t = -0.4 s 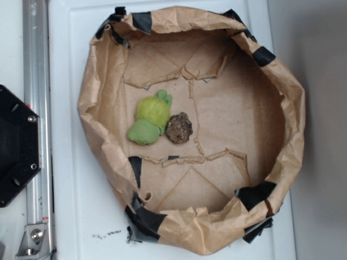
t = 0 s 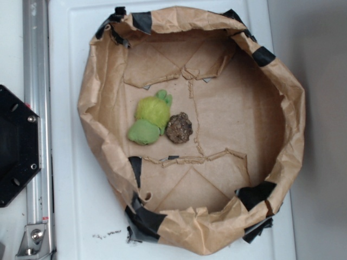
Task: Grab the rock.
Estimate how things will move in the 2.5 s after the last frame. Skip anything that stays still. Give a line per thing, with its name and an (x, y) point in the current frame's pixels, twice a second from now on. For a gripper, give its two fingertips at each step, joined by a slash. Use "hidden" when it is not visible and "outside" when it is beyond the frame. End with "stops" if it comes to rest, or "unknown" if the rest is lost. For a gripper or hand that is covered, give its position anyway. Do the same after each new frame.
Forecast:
green plush toy: (150, 119) hidden (150, 119) (144, 121) stops
black robot gripper: outside (140, 102)/(187, 109) (154, 111)/(195, 121) (163, 119)/(191, 127) (164, 119)/(189, 123) (190, 111)/(220, 115)

